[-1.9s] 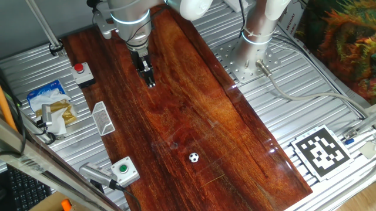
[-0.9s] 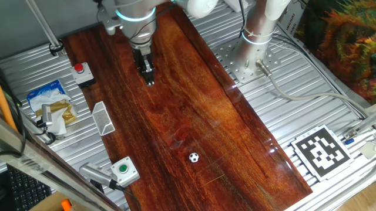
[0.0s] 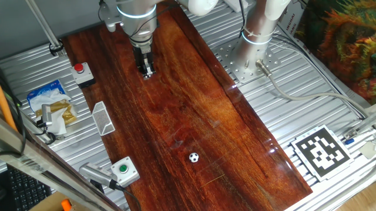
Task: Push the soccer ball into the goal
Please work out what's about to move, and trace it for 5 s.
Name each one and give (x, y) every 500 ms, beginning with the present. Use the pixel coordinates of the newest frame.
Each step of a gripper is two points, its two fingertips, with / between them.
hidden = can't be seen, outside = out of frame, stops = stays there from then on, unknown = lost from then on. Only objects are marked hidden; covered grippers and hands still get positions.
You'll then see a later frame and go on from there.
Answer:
gripper: (145, 77)/(145, 77) (145, 77)/(145, 77) (149, 85)/(149, 85) (162, 108)/(162, 108) (164, 112)/(164, 112) stops

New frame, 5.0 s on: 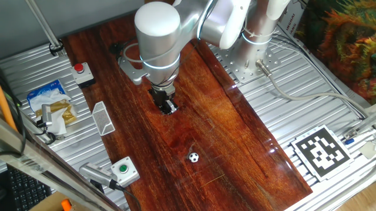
small black and white soccer ball: (194, 158) (194, 158) (194, 158) (194, 158) (194, 158) (194, 158) (193, 157) (192, 156) (191, 156) (188, 155) (186, 153)
gripper: (164, 112)/(164, 112) (170, 119)/(170, 119) (191, 139)/(191, 139) (209, 160)/(209, 160) (211, 163)/(211, 163) (206, 162)/(206, 162) (203, 159)/(203, 159) (199, 158)/(199, 158) (198, 159)/(198, 159) (194, 159)/(194, 159) (194, 158)/(194, 158)

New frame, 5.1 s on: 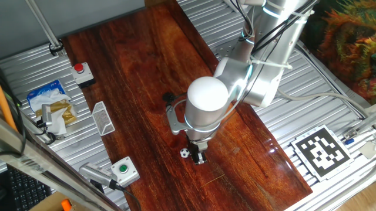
small black and white soccer ball: (185, 153) (181, 151) (177, 150) (170, 146) (165, 142) (161, 144) (159, 145) stops
gripper: (194, 158)/(194, 158) (190, 154)/(190, 154) (185, 153)/(185, 153) (180, 149)/(180, 149) (174, 146)/(174, 146) (171, 146)/(171, 146) (168, 142)/(168, 142) (169, 134)/(169, 134) stops

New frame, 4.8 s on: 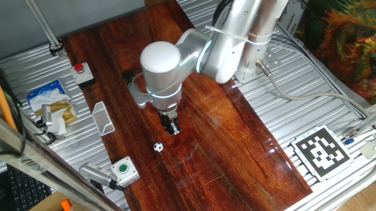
gripper: (170, 132)/(170, 132) (170, 132)/(170, 132) (170, 132)/(170, 132) (170, 132)/(170, 132) (170, 132)/(170, 132) (172, 137)/(172, 137) (171, 144)/(171, 144) (168, 150)/(168, 150) (166, 151)/(166, 151) (167, 150)/(167, 150) (172, 143)/(172, 143)

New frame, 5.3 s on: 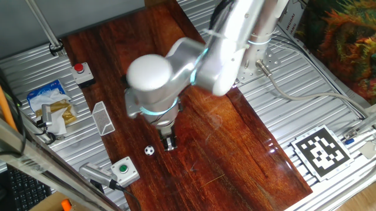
gripper: (170, 145)/(170, 145) (162, 145)/(162, 145) stops

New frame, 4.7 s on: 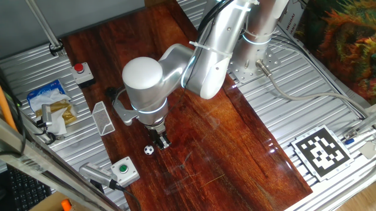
gripper: (159, 145)/(159, 145) (159, 145)/(159, 145) (158, 148)/(158, 148) (158, 148)/(158, 148) (154, 154)/(154, 154) (148, 162)/(148, 162) (149, 159)/(149, 159) (149, 159)/(149, 159) (152, 156)/(152, 156) (154, 154)/(154, 154) (155, 154)/(155, 154)

